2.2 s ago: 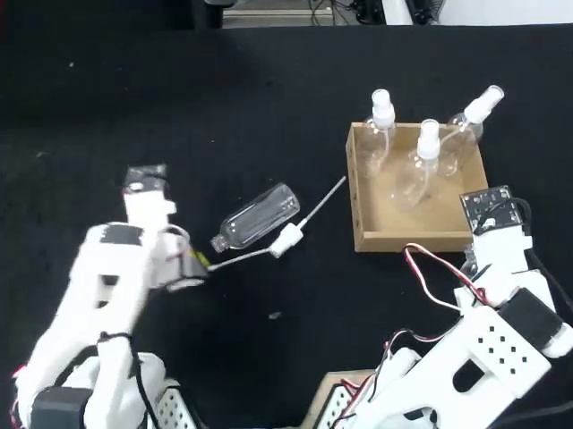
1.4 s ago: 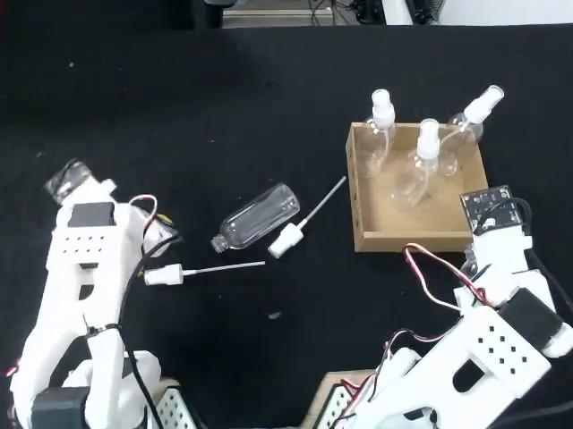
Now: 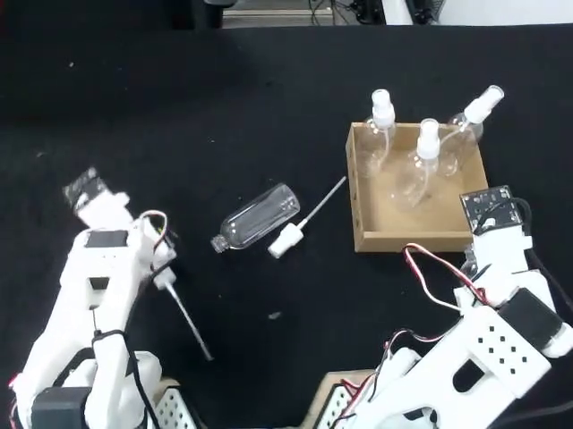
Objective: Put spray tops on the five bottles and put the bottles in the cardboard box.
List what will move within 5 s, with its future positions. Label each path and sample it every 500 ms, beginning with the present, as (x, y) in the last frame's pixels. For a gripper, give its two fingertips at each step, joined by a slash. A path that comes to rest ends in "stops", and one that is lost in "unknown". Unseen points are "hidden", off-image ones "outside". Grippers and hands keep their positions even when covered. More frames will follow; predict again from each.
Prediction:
white spray top with tube: (172, 290) (177, 282) (177, 282) (177, 282) (166, 282) (172, 215) (183, 131) (196, 65) (216, 69) (235, 73) (263, 92)
left gripper: (174, 246)/(149, 268) (198, 239)/(150, 266) (198, 257)/(155, 268) (196, 254)/(150, 267) (180, 261)/(148, 270) (188, 193)/(157, 200) (202, 105)/(169, 111) (217, 36)/(183, 41) (237, 44)/(200, 50) (256, 51)/(218, 58) (284, 74)/(245, 77)
right gripper: (467, 252)/(503, 245) (467, 252)/(503, 245) (467, 252)/(503, 245) (467, 252)/(503, 245) (467, 251)/(503, 244) (407, 238)/(444, 226) (331, 221)/(371, 204) (270, 207)/(313, 187) stops

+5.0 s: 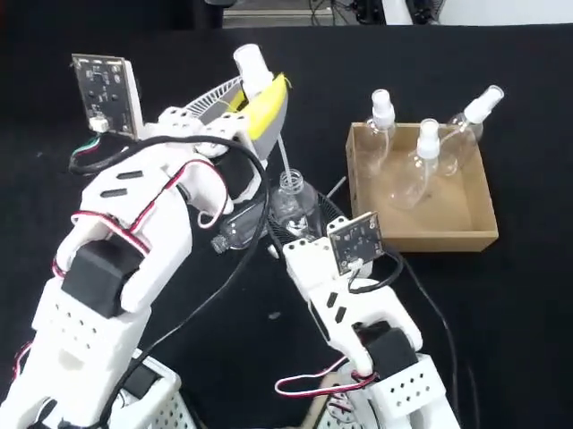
white spray top with tube: (263, 92) (274, 129) (284, 166) (349, 156) hidden hidden hidden hidden hidden hidden hidden
clear plastic bottle: (295, 207) (295, 208) (295, 208) (349, 198) hidden hidden hidden hidden hidden hidden hidden
left gripper: (284, 74)/(245, 77) (294, 105)/(242, 102) (304, 136)/(240, 127) (245, 142)/(184, 147) (214, 157)/(168, 168) (215, 183)/(187, 191) (216, 198)/(199, 206) stops
right gripper: (269, 205)/(314, 189) (269, 205)/(314, 189) (269, 205)/(314, 189) (322, 191)/(369, 185) (405, 187)/(445, 191) (500, 191)/(525, 204) (565, 192)/(571, 214) (571, 199)/(571, 227) (571, 206)/(571, 238) (571, 226)/(571, 258) (571, 231)/(571, 263)

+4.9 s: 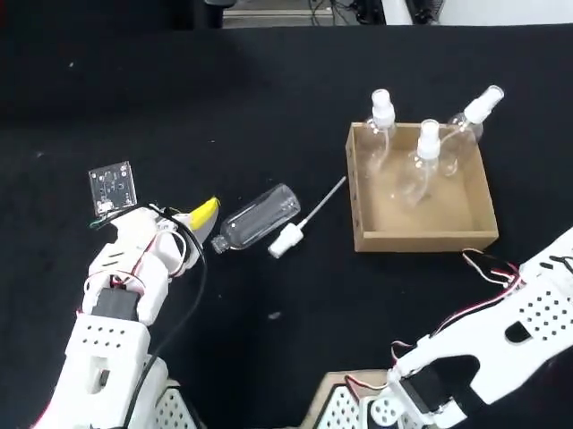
right gripper: (571, 231)/(571, 263) (571, 231)/(571, 263) (571, 232)/(571, 265) (571, 232)/(571, 263) (571, 231)/(571, 261) (571, 225)/(571, 256) (571, 217)/(571, 247) stops

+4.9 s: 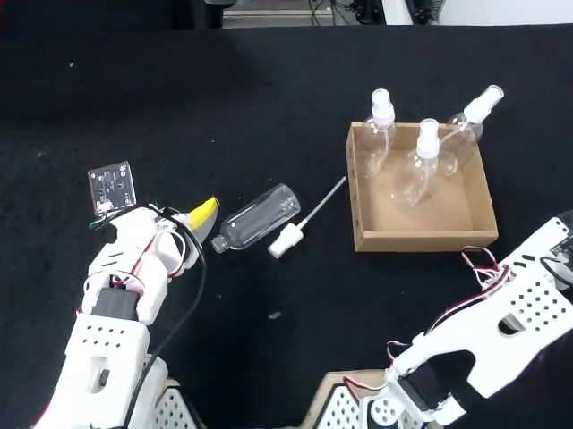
white spray top with tube: hidden hidden hidden hidden hidden hidden hidden hidden (552, 155) (505, 168) (445, 177)
clear plastic bottle: hidden hidden hidden hidden hidden hidden hidden hidden (532, 186) (487, 199) (433, 207)
right gripper: (571, 214)/(571, 244) (571, 208)/(571, 238) (571, 201)/(571, 231) (571, 195)/(571, 225) (571, 192)/(571, 222) (571, 189)/(571, 220) (571, 188)/(571, 218) (564, 177)/(571, 206) (522, 161)/(558, 180) (469, 168)/(514, 181) (411, 179)/(457, 185)

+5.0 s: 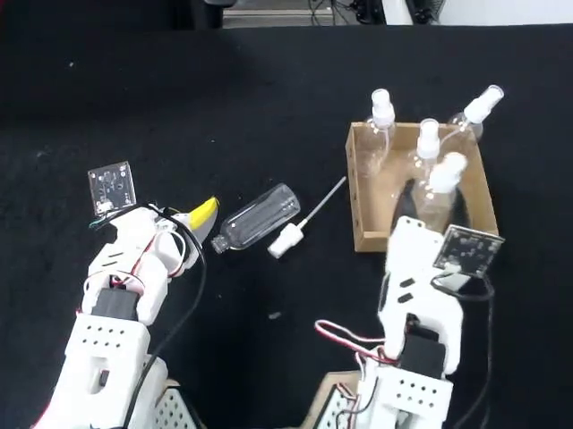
white spray top with tube: (445, 177) (415, 163) (442, 153) (406, 81) (381, 128) (395, 155) (385, 160) (381, 164) (380, 167) (379, 172) (379, 177)
clear plastic bottle: (433, 207) (405, 191) (424, 158) (399, 112) (380, 161) (393, 185) (383, 189) (381, 192) (379, 195) (378, 199) (376, 203)
right gripper: (411, 179)/(457, 185) (382, 159)/(432, 162) (393, 139)/(466, 139) (370, 89)/(426, 85) (354, 137)/(400, 132) (369, 161)/(412, 157) (361, 168)/(402, 164) (358, 173)/(399, 168) (357, 177)/(397, 173) (356, 181)/(396, 176) (355, 184)/(395, 180)

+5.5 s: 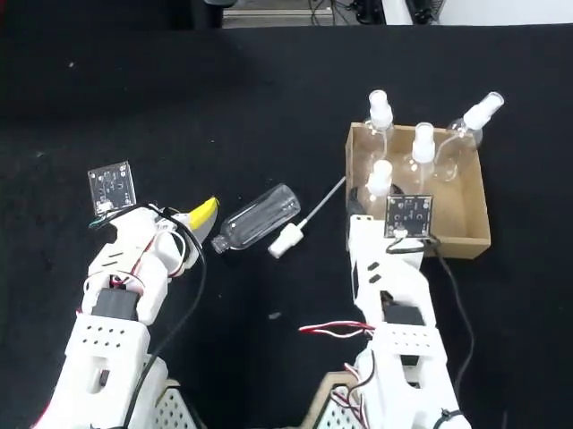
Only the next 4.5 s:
right gripper: (354, 188)/(394, 184) (351, 190)/(392, 185) (349, 193)/(390, 187) (348, 194)/(393, 188) (349, 194)/(403, 189) (350, 194)/(414, 190) (356, 196)/(413, 193) (364, 201)/(404, 196) (370, 203)/(397, 197) (365, 201)/(398, 187)

